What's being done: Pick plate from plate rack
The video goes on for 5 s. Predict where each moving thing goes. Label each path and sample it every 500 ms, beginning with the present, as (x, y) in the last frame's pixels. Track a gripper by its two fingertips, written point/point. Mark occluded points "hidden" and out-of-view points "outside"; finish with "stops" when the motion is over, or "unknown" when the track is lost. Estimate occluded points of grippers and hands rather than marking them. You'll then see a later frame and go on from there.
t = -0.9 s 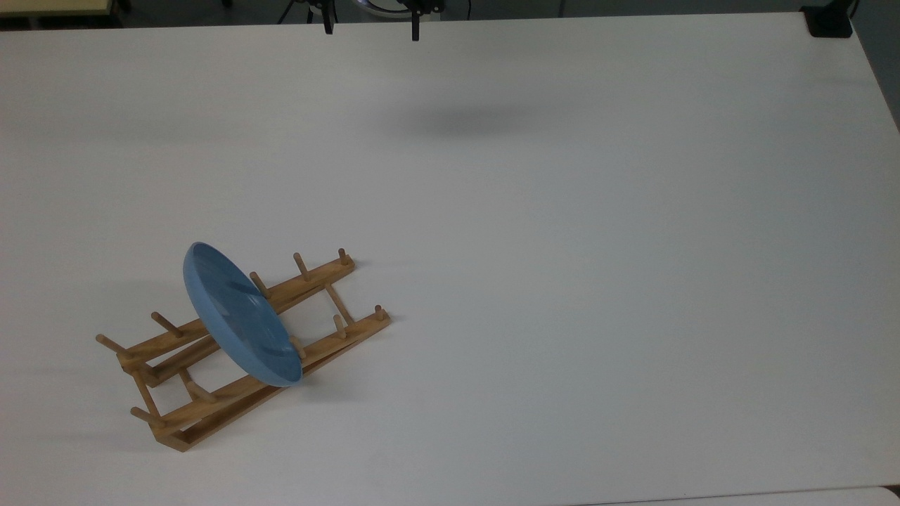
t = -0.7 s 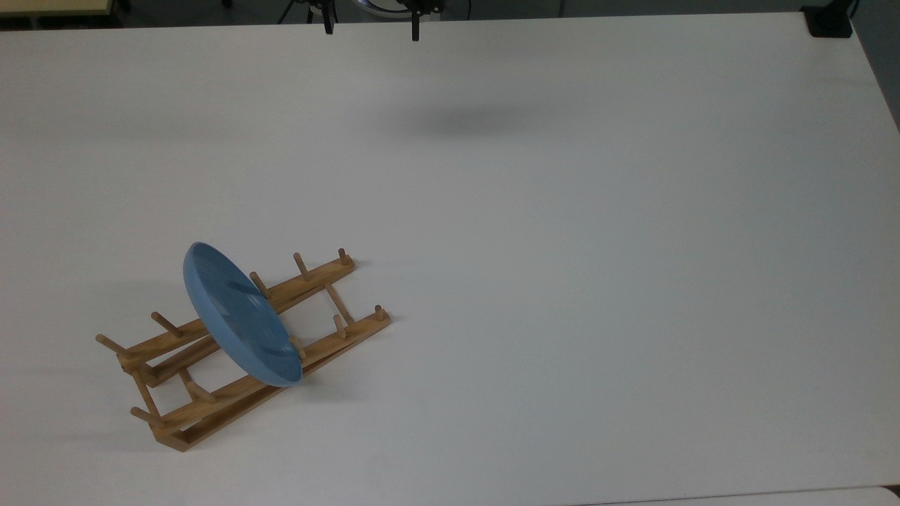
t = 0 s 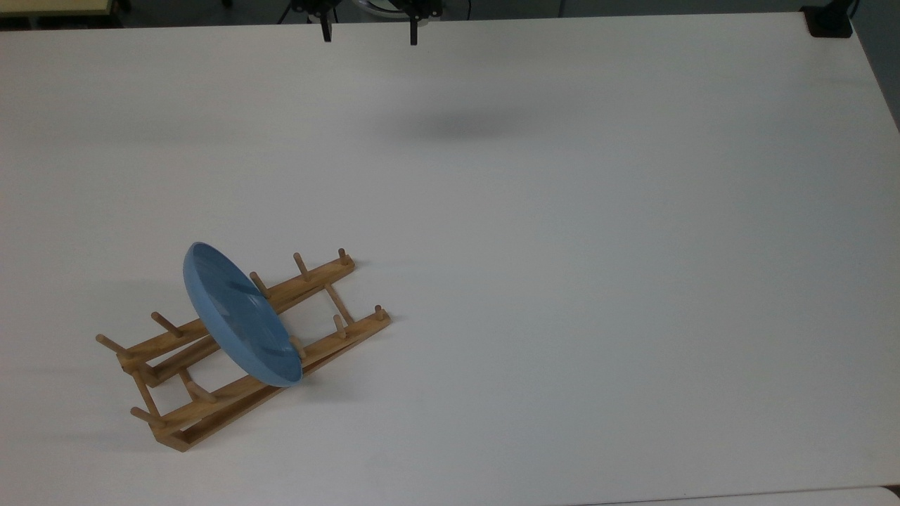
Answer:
blue plate: (243, 315) (243, 315) (243, 315) (243, 316) (243, 315) (248, 309) (237, 280) (269, 242) (329, 170) (369, 109) (380, 93)
wooden plate rack: (249, 350) (249, 350) (249, 350) (249, 350) (249, 350) (260, 344) (265, 346) stops
gripper: (331, 38)/(410, 41) (250, 96)/(330, 102) (162, 188)/(234, 200) (187, 247)/(220, 250) (177, 254)/(208, 258) (181, 267)/(189, 268) (153, 244)/(161, 245) (191, 206)/(198, 207) (280, 163)/(285, 161) (329, 143)/(332, 139) (344, 139)/(346, 135)

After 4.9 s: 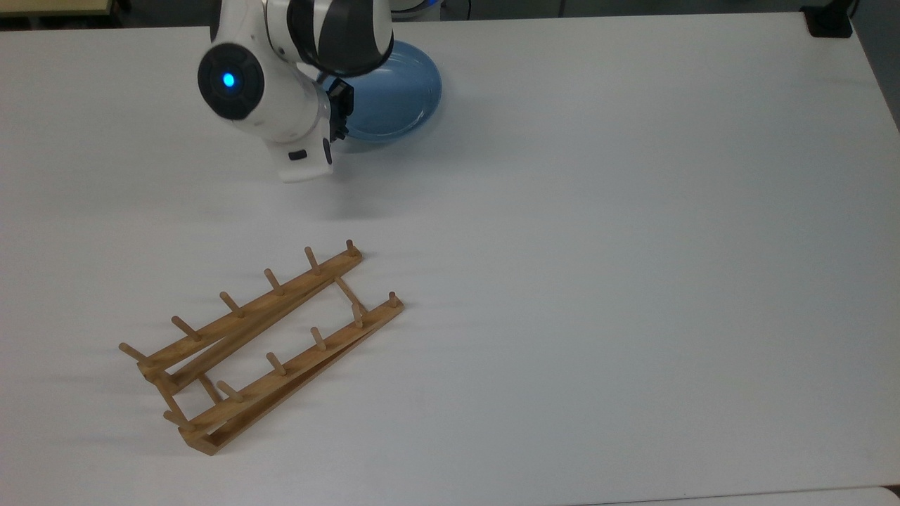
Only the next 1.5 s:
gripper: (342, 135)/(344, 131) (338, 150)/(346, 138) (318, 154)/(372, 121) (348, 80)/(421, 78)

